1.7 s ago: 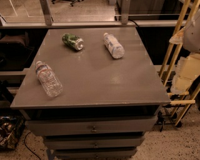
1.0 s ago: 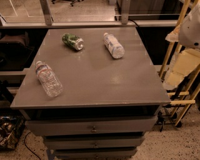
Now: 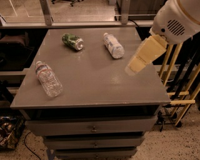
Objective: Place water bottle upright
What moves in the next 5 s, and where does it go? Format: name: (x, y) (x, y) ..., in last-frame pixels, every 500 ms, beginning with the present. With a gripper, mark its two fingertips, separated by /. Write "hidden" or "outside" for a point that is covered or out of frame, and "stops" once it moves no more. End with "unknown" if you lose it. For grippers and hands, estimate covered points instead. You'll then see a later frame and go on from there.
robot gripper with yellow fingers: (129, 73)/(150, 32) (112, 70)/(131, 29) (89, 67)/(109, 28) (70, 65)/(92, 29) (69, 66)/(91, 29) (51, 63)/(80, 31) (36, 62)/(68, 33) (24, 63)/(58, 37) (19, 66)/(53, 41) (24, 73)/(57, 48) (29, 80)/(61, 54)

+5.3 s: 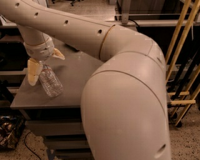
clear water bottle with red-striped label: (49, 79) (50, 78) (48, 74) (44, 67) (40, 56) (35, 44) (31, 32) (28, 36) (23, 39) (20, 40) (21, 42)
robot gripper with yellow fingers: (32, 84)/(64, 59) (39, 86)/(59, 69) (43, 85)/(57, 71) (39, 75)/(51, 62) (35, 65)/(46, 53) (31, 55)/(40, 42) (27, 45)/(35, 32) (26, 48)/(33, 34) (22, 52)/(28, 36) (19, 54)/(25, 37) (17, 54)/(23, 37)

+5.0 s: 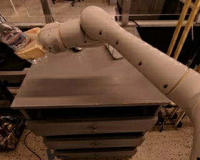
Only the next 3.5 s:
clear water bottle with red-striped label: (21, 42) (26, 44) (32, 46) (35, 49) (37, 52) (39, 54) (40, 56) (41, 59)
robot gripper with yellow fingers: (17, 54)/(23, 37) (21, 55)/(27, 39) (26, 56)/(32, 41) (29, 58)/(35, 44) (31, 61)/(37, 46) (33, 63)/(40, 49) (34, 66)/(41, 51) (33, 71)/(42, 51)

